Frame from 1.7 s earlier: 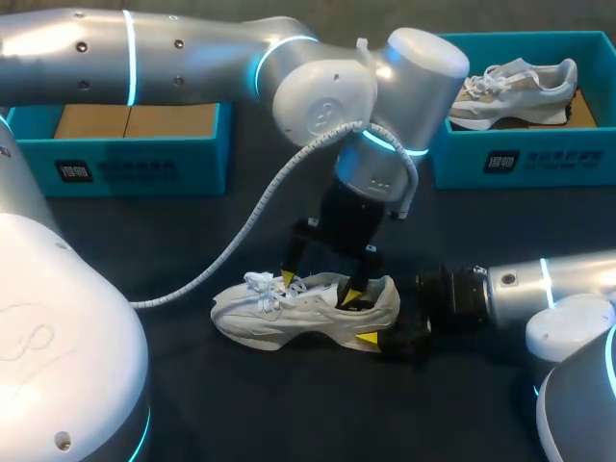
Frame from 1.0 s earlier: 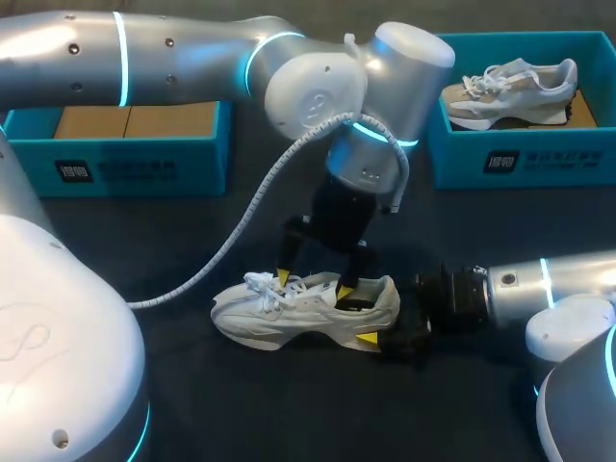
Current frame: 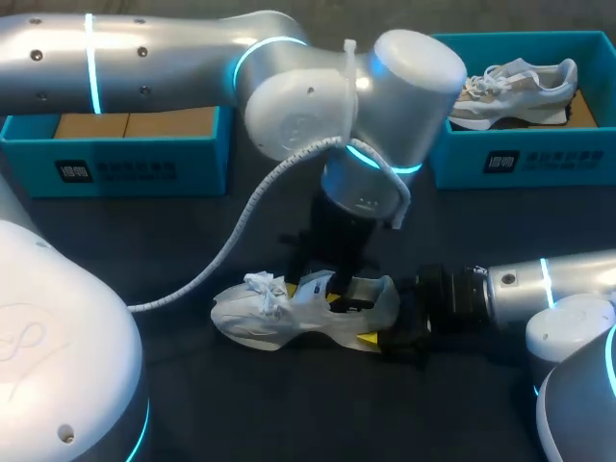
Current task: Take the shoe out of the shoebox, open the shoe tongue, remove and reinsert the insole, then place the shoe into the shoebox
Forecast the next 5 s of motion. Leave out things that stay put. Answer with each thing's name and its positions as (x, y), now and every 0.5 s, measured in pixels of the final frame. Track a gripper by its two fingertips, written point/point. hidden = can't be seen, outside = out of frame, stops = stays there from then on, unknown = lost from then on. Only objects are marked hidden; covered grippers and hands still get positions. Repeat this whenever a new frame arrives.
robot's left gripper: (292, 294)/(321, 300) (299, 292)/(317, 296) (307, 290)/(310, 291) (287, 280)/(290, 280) (241, 280)/(244, 280) (223, 296)/(226, 296) (203, 300)/(230, 295) (195, 286)/(226, 280) (205, 251)/(238, 249) (252, 232)/(255, 233) (283, 231)/(284, 232)

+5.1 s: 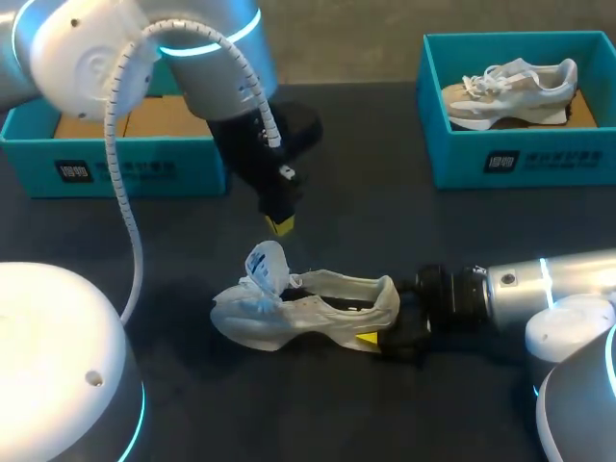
robot's left gripper: (284, 230)/(284, 231) (302, 239)/(302, 239) (315, 246)/(315, 246) (327, 262)/(327, 263) (340, 280)/(340, 281) (335, 292)/(335, 293) (331, 307)/(331, 308) (314, 320)/(314, 320) (312, 330)/(312, 331) (320, 325)/(319, 330) (321, 312)/(319, 324)

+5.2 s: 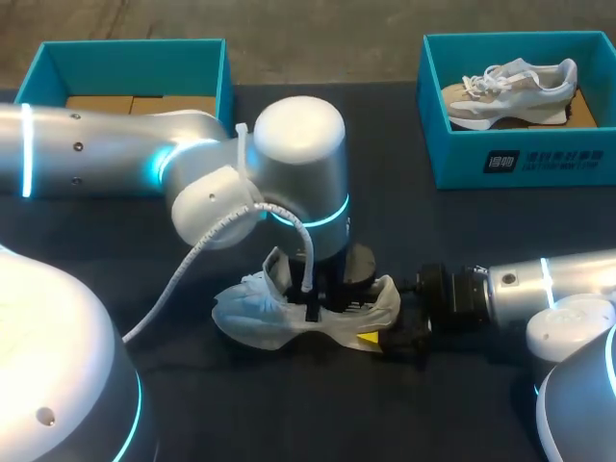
blue and black insole: (308, 314) (308, 314) (308, 308) (307, 301) (306, 295) (306, 295) (306, 296) stops
robot's left gripper: (321, 310)/(320, 322) (322, 310)/(322, 313) (319, 300)/(319, 302) (315, 292)/(315, 294) (310, 289)/(308, 293) (322, 266)/(316, 290) (328, 264)/(324, 287) (333, 269)/(332, 290) (339, 276)/(339, 291) (346, 280)/(346, 281) (341, 277)/(341, 285)

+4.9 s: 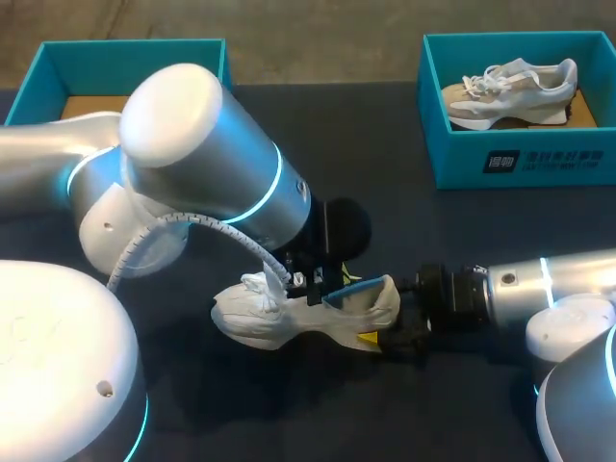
blue and black insole: (308, 300) (308, 300) hidden hidden hidden hidden hidden hidden hidden hidden (326, 295)
robot's left gripper: (342, 280)/(343, 282) (339, 277)/(343, 306) (349, 284)/(355, 310) (350, 285)/(357, 307) (350, 283)/(357, 303) (354, 282)/(361, 302) (351, 281)/(358, 298) (357, 283)/(359, 286) (372, 274)/(373, 277) (372, 273)/(379, 292) (356, 278)/(362, 295)

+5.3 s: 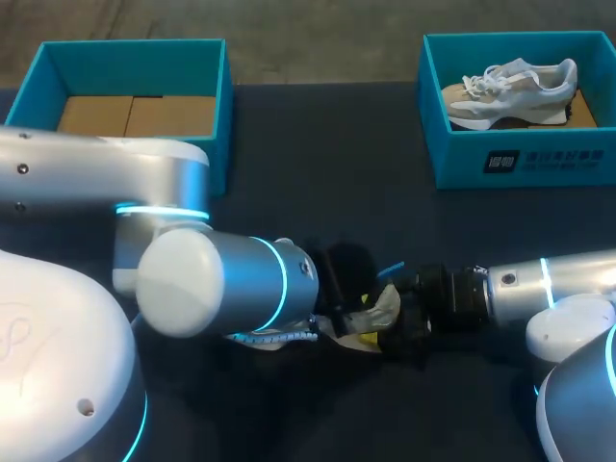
blue and black insole: (326, 295) (326, 295) (331, 292) (346, 287) (360, 268) (373, 249) (380, 225) (381, 193) (367, 173) (345, 155) (323, 137)
robot's left gripper: (355, 279)/(361, 295) (358, 285)/(360, 292) (365, 285)/(366, 288) (378, 281)/(379, 284) (395, 260)/(396, 263) (409, 233)/(410, 235) (412, 212)/(413, 214) (407, 167)/(407, 169) (393, 157)/(393, 160) (374, 137)/(374, 140) (331, 102)/(331, 104)

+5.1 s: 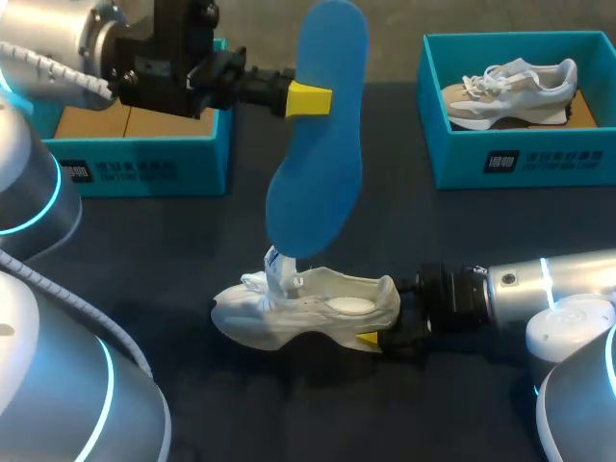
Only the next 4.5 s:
blue and black insole: (319, 134) (313, 130) (307, 126) (305, 127) (309, 125) stops
robot's left gripper: (330, 100)/(329, 102) (329, 81)/(329, 83) (316, 83)/(316, 84) (307, 87)/(306, 88) (315, 82)/(314, 83) stops
robot's right gripper: (358, 336)/(361, 299) (358, 336)/(361, 299) (358, 336)/(361, 299) (358, 336)/(361, 299) (358, 336)/(361, 299) (358, 336)/(361, 299) (358, 336)/(361, 299) (373, 340)/(378, 296) (407, 335)/(409, 292) (407, 326)/(409, 281)

